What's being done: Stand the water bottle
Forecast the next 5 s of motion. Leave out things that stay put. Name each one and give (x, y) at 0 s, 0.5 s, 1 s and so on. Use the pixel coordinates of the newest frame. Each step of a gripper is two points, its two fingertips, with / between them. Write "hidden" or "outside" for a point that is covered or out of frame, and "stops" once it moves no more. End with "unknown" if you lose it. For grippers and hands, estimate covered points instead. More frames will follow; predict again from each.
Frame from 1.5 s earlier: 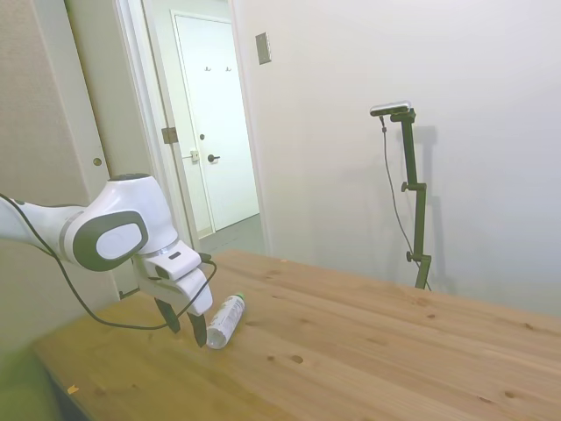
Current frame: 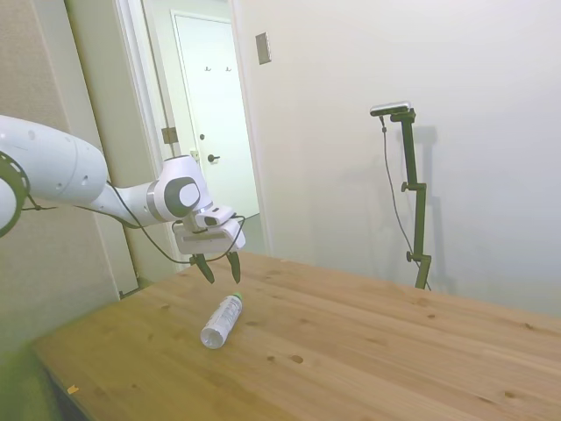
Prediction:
white water bottle with green cap: (224, 322) (224, 322) (224, 322) (220, 322) (217, 322) (239, 282) (262, 269) (281, 270) (299, 273) (316, 275) (316, 277)
robot gripper: (212, 282)/(238, 282) (223, 301)/(246, 300) (227, 303)/(251, 303) (232, 303)/(248, 303) (237, 303)/(246, 304) (254, 253)/(259, 255) (272, 234)/(274, 237) (287, 235)/(289, 239) (301, 239)/(303, 243) (316, 243)/(317, 247) (316, 241)/(317, 249)

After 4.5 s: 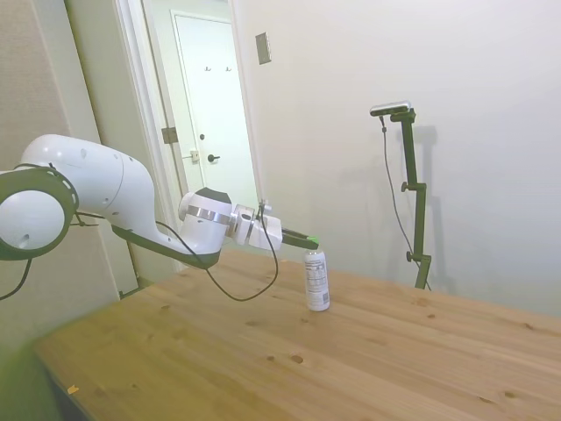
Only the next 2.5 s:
robot gripper: (316, 243)/(317, 247) (316, 241)/(317, 249) (309, 239)/(314, 249) (279, 245)/(287, 254) (225, 271)/(241, 276) (187, 293)/(205, 301)

